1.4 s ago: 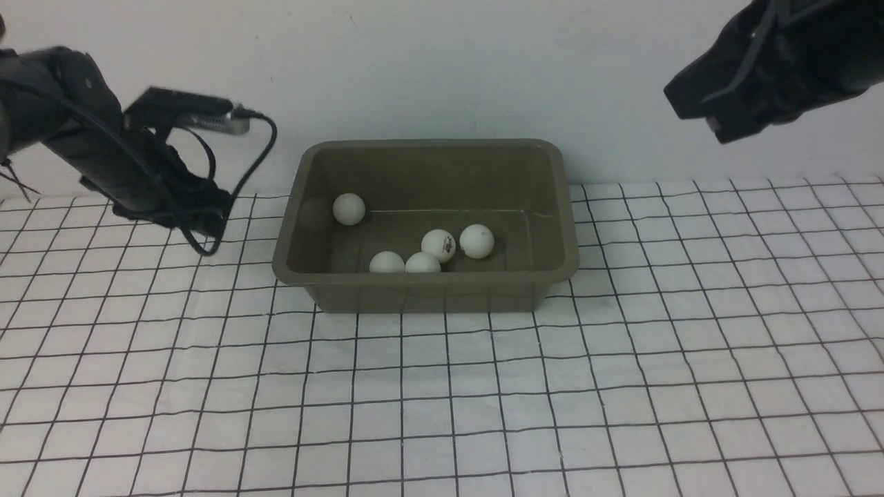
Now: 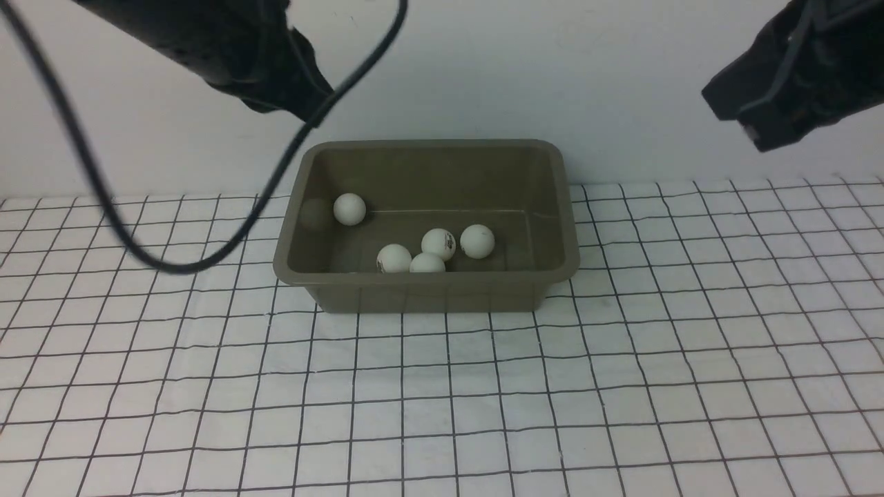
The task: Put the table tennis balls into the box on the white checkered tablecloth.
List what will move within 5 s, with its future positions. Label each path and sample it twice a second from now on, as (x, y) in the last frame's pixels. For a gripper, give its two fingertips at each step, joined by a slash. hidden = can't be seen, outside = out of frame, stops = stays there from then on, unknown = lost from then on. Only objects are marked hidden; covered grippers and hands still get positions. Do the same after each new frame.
robot's left gripper: (179, 78)/(179, 78) outside outside outside outside outside stops
robot's right gripper: (875, 95)/(875, 95) outside outside outside outside outside outside outside outside outside outside

